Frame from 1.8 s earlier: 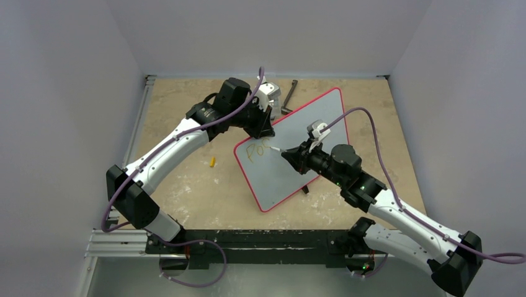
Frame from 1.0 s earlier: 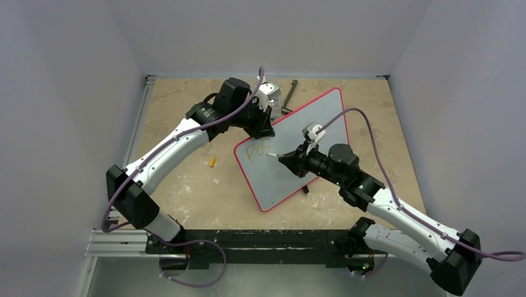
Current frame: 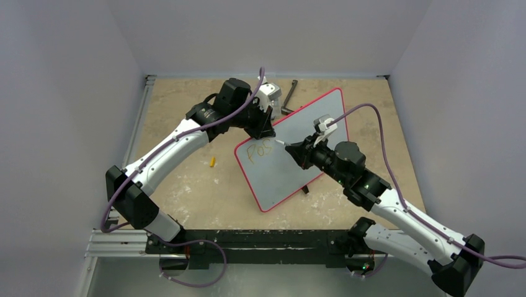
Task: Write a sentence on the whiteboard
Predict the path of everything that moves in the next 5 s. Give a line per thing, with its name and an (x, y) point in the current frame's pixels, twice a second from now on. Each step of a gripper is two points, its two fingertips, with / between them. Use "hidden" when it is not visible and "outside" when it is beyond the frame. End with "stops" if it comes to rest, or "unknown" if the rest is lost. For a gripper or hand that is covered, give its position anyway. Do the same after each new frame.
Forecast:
white marker pen: (285, 144) (286, 145) (286, 146) (287, 147) (288, 144) (288, 137) (286, 136) (288, 137) (291, 137) (296, 138) (296, 138)
robot's right gripper: (287, 146)/(289, 145) (289, 141)/(291, 140) (290, 142)/(291, 141) (290, 149)/(291, 148) (290, 143)/(292, 143) (291, 139)/(293, 139) (287, 138)/(288, 137) (290, 138)/(292, 138) (292, 138)/(294, 137) (298, 140)/(300, 139) (298, 139)/(300, 138)

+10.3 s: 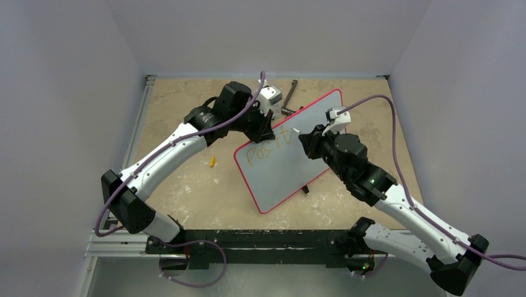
white marker pen: (300, 134) (301, 138) (299, 137) (297, 131) (299, 129) (303, 128) (305, 128) (303, 130) (306, 138) (307, 131) (309, 126)
robot's right gripper: (302, 135)/(303, 134) (302, 138)/(304, 137) (304, 142)/(305, 142) (302, 131)/(304, 131) (300, 130)/(302, 130) (303, 132)/(305, 132) (308, 130)/(310, 129) (305, 131)/(307, 131) (308, 140)/(310, 140) (309, 133)/(311, 133) (310, 127)/(312, 126)

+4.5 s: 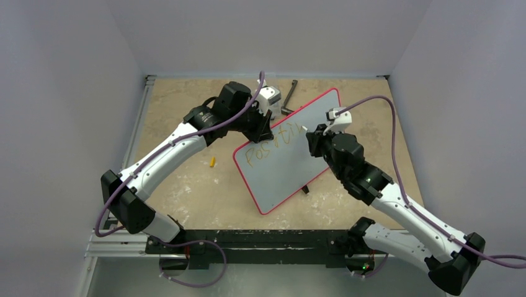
white marker pen: (307, 130) (309, 126) (312, 123) (317, 121) (318, 121) (313, 121) (313, 125) (315, 127) (313, 122) (312, 118) (315, 117)
robot's right gripper: (309, 133)/(311, 132) (310, 126)/(312, 126) (312, 122)/(314, 122) (320, 122)/(322, 122) (321, 124)/(323, 123) (314, 122)/(316, 122) (315, 127)/(316, 127) (317, 133)/(319, 133) (316, 121)/(317, 121) stops

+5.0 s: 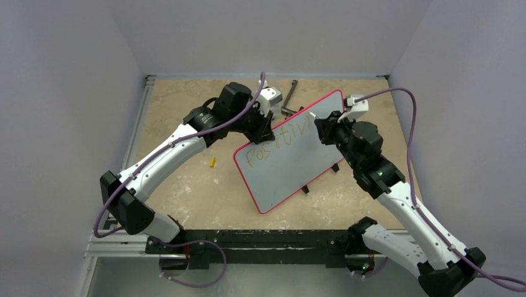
robot's right gripper: (318, 119)/(320, 119) (321, 122)/(323, 122) (320, 121)/(322, 121) (323, 120)/(325, 120) (322, 119)/(324, 118) (320, 119)/(322, 119) (320, 126)/(322, 126) (323, 123)/(325, 123) (330, 119)/(332, 119) (325, 117)/(327, 117) (324, 118)/(326, 118)

